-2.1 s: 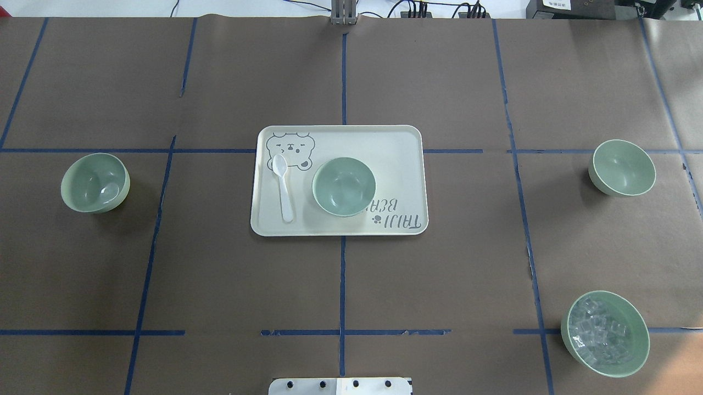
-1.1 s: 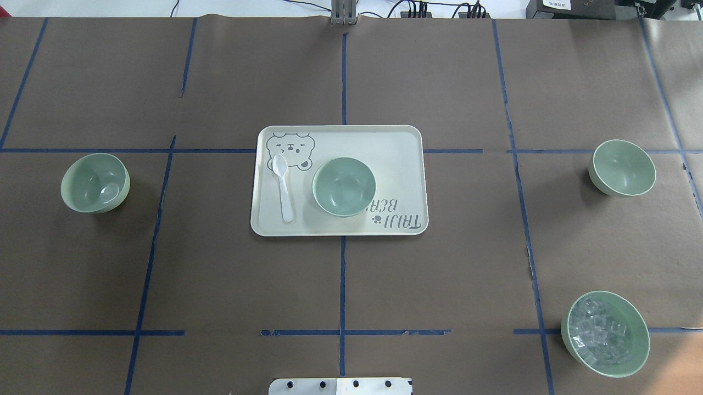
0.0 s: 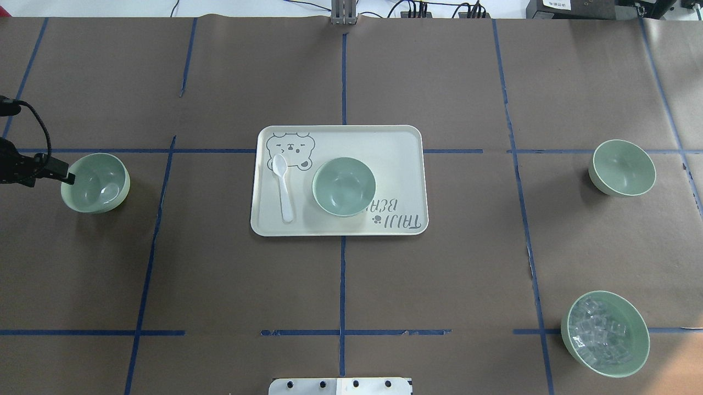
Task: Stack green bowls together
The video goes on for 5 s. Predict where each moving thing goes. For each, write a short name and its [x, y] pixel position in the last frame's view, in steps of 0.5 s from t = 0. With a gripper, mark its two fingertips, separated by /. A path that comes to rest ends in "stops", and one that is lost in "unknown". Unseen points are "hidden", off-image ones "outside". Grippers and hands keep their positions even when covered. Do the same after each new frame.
green bowl: [96, 183] [96, 183] [99, 183] [105, 181] [120, 170] [150, 140] [177, 118] [198, 117] [257, 133] [296, 149] [334, 172]
green bowl: [622, 168] [622, 168] [622, 168] [622, 168] [622, 168] [622, 168] [622, 168] [621, 168] [614, 167] [615, 159] [620, 148]
robot's left gripper: [34, 181]/[71, 180] [49, 188]/[81, 186] [73, 191]/[82, 191] [81, 188]/[83, 188] [90, 179]/[92, 178] [122, 152]/[124, 151] [147, 135]/[150, 134] [160, 132]/[162, 131] [222, 153]/[224, 152] [276, 168]/[278, 167] [308, 192]/[310, 191]
robot's right gripper: outside outside outside [687, 129]/outside [674, 136]/outside [645, 145]/[683, 148] [629, 161]/[665, 165] [629, 167]/[655, 170] [634, 171]/[635, 171] [638, 159]/[639, 159] [639, 152]/[641, 152]

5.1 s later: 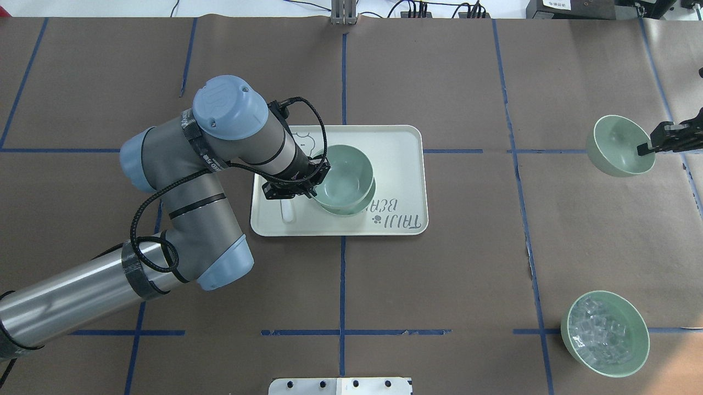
green bowl: [621, 146] [621, 145] [621, 145] [620, 144] [618, 142] [588, 113] [517, 96] [401, 116] [377, 137] [353, 158] [345, 174]
robot's left gripper: [310, 194]/[312, 193] [314, 194]/[316, 193] [316, 192]/[318, 192] [312, 193]/[325, 187] [291, 184]/[328, 165] [260, 157]/[300, 138] [191, 113]/[237, 99] [127, 90]/[176, 85] [53, 72]/[104, 75] outside/[46, 62] outside/[39, 58]
robot's right gripper: [639, 151]/[641, 152] [639, 150]/[641, 150] [640, 151]/[641, 151] [640, 151]/[642, 152] [637, 148]/[638, 148] [613, 118]/[615, 119] [517, 99]/[518, 100] [419, 130]/[421, 131] [383, 157]/[385, 158] [372, 170]/[374, 170] [374, 175]/[378, 176]

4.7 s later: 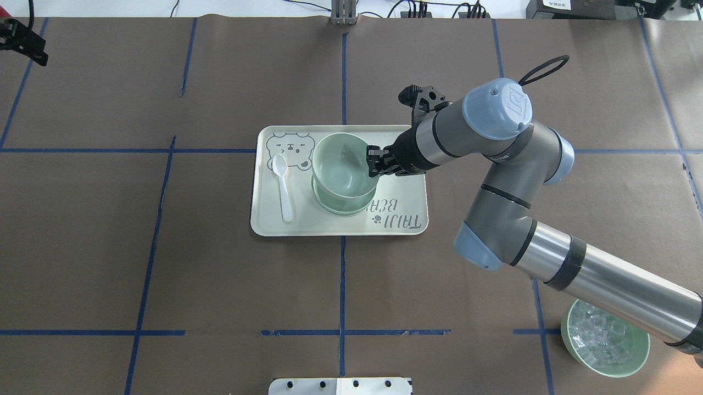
green bowl: [345, 166] [345, 178] stops
robot's left gripper: outside/[42, 60] outside/[38, 58] outside/[38, 57] outside/[30, 59] outside/[1, 70] outside outside outside outside stops
robot's right gripper: [373, 173]/[374, 173] [372, 174]/[380, 176] [361, 163]/[395, 173] [393, 125]/[435, 139] [492, 105]/[536, 111] [617, 137]/[659, 132] outside outside outside outside outside

